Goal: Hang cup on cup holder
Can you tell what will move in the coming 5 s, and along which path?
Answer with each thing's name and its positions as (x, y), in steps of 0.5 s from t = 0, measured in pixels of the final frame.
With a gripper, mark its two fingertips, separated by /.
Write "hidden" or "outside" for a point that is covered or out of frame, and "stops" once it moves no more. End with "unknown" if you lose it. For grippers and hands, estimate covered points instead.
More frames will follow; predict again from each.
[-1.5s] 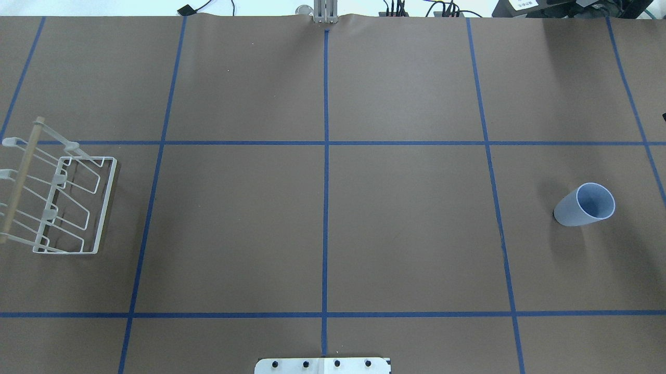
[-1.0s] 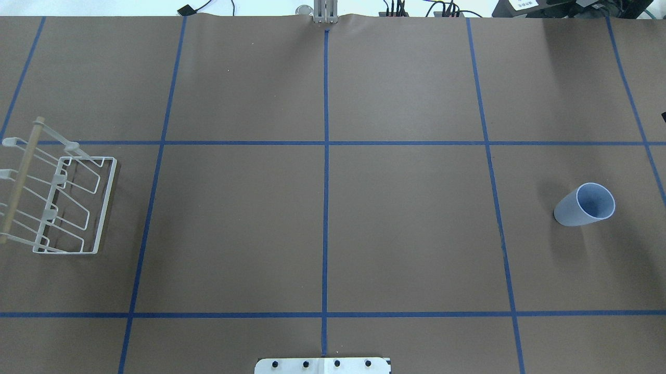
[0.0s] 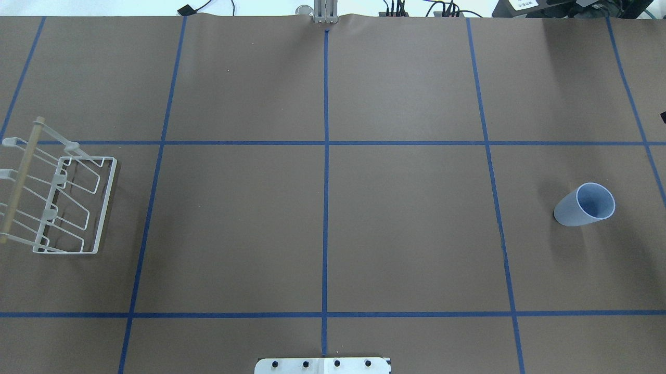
light blue cup: (585, 205) (585, 205) (585, 205) (585, 205) (585, 205) (585, 205) (585, 205) (585, 205) (584, 206) (554, 191) (497, 160)
robot's right gripper: (664, 119)/outside (659, 120)/outside (649, 125)/outside (646, 130)/outside (637, 145)/outside (618, 185)/(650, 175) (606, 200)/(636, 190) (595, 207)/(626, 195) (595, 210)/(611, 203) (591, 202)/(593, 201) (537, 158)/(539, 158)

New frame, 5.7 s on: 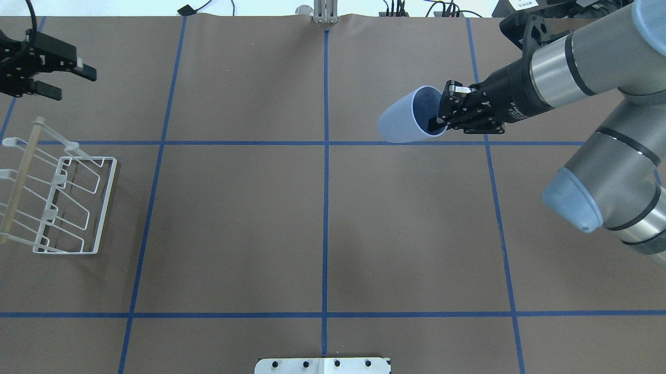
light blue cup: (412, 115) (379, 121) (354, 127) (347, 124) (347, 120) (348, 116) (344, 125) (335, 138) (333, 146) (331, 152) (329, 159)
robot's left gripper: (62, 95)/(94, 78) (157, 104)/(182, 76) (202, 119)/(222, 86) (239, 131)/(260, 99) (274, 138)/(287, 97) (277, 133)/(278, 82) (282, 144)/(280, 93) (290, 159)/(287, 109) (298, 174)/(294, 124) stops
robot's right gripper: (430, 128)/(432, 129) (396, 136)/(397, 137) (368, 146)/(370, 147) (364, 145)/(365, 147) (362, 141)/(363, 144) (365, 142)/(365, 145) (361, 148)/(362, 151) (349, 167)/(349, 170) (346, 173)/(346, 176) (343, 182)/(343, 185) (341, 185)/(341, 188)

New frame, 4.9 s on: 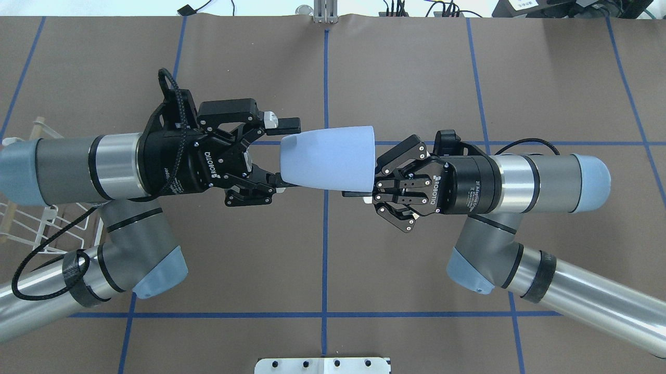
light blue cup: (329, 159) (332, 158) (316, 150) (251, 119) (158, 84) (108, 89) (67, 102) (43, 122) (50, 134) (63, 140) (71, 149)
robot's left gripper: (302, 175)/(297, 127) (306, 173)/(302, 134) (298, 174)/(294, 135) (227, 127)/(218, 89) (121, 93)/(123, 67) (74, 89)/(88, 73) (37, 95)/(63, 89) (2, 113)/(38, 114) (20, 123)/(56, 126) (33, 125)/(68, 128) (44, 135)/(77, 138)
robot's right gripper: (341, 185)/(341, 188) (341, 179)/(341, 193) (382, 143)/(374, 193) (450, 138)/(445, 170) (529, 102)/(535, 118) (589, 101)/(608, 103) (622, 100)/(649, 91) (635, 97)/(664, 82) (647, 103)/outside (648, 107)/outside (641, 111)/outside

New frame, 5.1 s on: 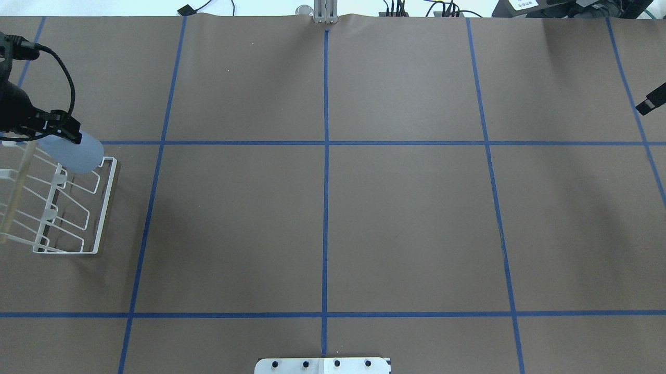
light blue cup: (72, 150) (81, 155) (88, 160) stops
robot's left gripper: (45, 136)/(78, 139) (53, 141)/(87, 144) (44, 137)/(89, 144) outside/(12, 139) outside outside outside outside outside stops
robot's right gripper: (640, 111)/outside (633, 115)/(662, 97) (629, 112)/(659, 94) (642, 105)/outside outside outside outside outside stops

